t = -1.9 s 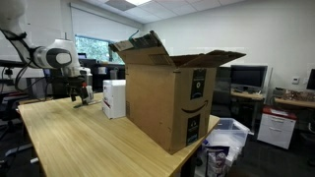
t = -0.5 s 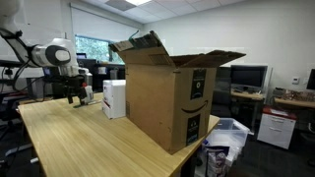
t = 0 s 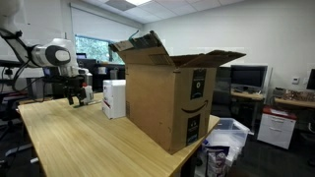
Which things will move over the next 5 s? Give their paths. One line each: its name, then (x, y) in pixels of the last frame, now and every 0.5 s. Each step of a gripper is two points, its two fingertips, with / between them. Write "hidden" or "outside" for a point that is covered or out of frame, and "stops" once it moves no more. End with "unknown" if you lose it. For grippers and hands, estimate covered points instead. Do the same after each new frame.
green-handled utensil: (82, 105) (83, 105) (83, 104) (84, 103) (86, 101) (86, 99) (85, 96) (84, 90) (83, 81) (81, 71) (80, 68)
gripper: (82, 106)/(72, 104) (79, 107)/(74, 107) (77, 108)/(75, 107) (78, 106)/(76, 105) (80, 102)/(78, 102) (80, 100)/(78, 100) (82, 95)/(80, 95) (83, 91)/(81, 91) (81, 80)/(80, 80) (83, 69)/(81, 70) (78, 69)/(76, 69)

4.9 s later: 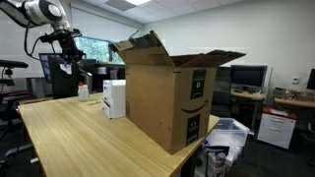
green-handled utensil: (80, 68) (80, 70) (79, 72) (78, 71) (77, 70) (75, 72) (74, 73) (74, 73) (74, 75) (74, 76) (76, 72)
gripper: (79, 68)/(77, 68) (79, 70)/(77, 71) (80, 71)/(78, 72) (80, 68)/(77, 69) (79, 68)/(76, 69) (76, 69)/(73, 70) (75, 70)/(72, 70) (75, 70)/(73, 70) (75, 71)/(72, 72) (74, 72)/(71, 73) (78, 69)/(75, 70)

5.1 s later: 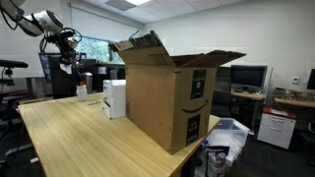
green-handled utensil: (77, 71) (81, 67) (79, 68) (76, 71) (69, 75) (68, 77) (71, 76) (77, 74) stops
gripper: (78, 68)/(76, 69) (81, 63)/(78, 64) (80, 60)/(78, 61) (74, 64)/(71, 64) (67, 68)/(64, 68) (66, 71)/(64, 71) (66, 70)/(64, 71) (77, 71)/(75, 72) (79, 70)/(77, 71) (78, 67)/(76, 68) (75, 68)/(72, 68)

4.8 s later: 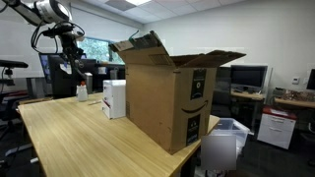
green-handled utensil: (79, 71) (76, 75) (74, 76) (73, 77) (73, 78) (74, 79) (75, 81) (76, 83) (76, 83) stops
gripper: (77, 67)/(74, 68) (72, 70)/(70, 70) (71, 71)/(69, 71) (71, 72)/(69, 72) (72, 74)/(70, 75) (74, 75)/(72, 76) (75, 77)/(73, 78) (76, 79)/(74, 80) (77, 80)/(75, 81) (78, 80)/(76, 81) (80, 80)/(77, 80)

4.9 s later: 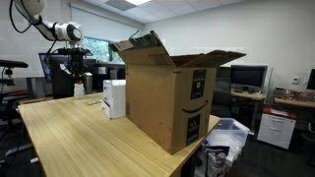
green-handled utensil: (78, 85) (81, 87) (85, 89) (83, 90) (80, 90) (80, 90) (80, 90) (80, 90) hidden hidden hidden
gripper: (79, 80)/(77, 80) (86, 80)/(78, 79) (89, 82)/(79, 80) (88, 79)/(78, 77) (92, 75)/(81, 74) (97, 78)/(86, 77) (93, 88)/(83, 87) (90, 95)/(79, 93) (91, 101)/(81, 99) (94, 104)/(86, 102) (93, 104)/(91, 104)

